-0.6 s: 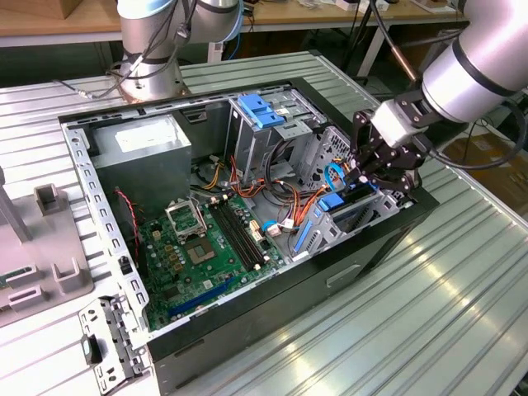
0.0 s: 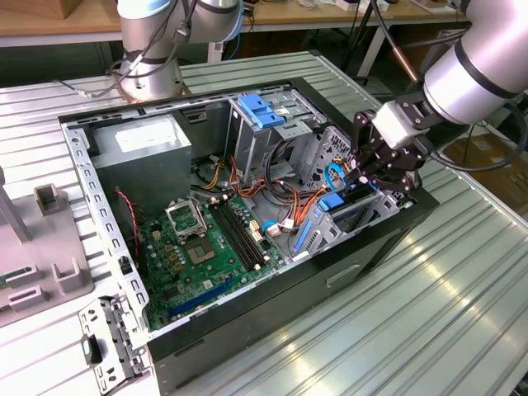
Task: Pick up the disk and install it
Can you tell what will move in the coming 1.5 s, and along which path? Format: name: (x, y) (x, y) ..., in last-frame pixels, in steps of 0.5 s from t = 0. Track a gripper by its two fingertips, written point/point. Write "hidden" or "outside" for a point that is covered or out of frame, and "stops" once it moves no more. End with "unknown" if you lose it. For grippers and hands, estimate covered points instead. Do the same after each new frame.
gripper: (353, 181)/(353, 181) (356, 176)/(357, 176) (361, 171)/(362, 171) (363, 170)/(363, 170)

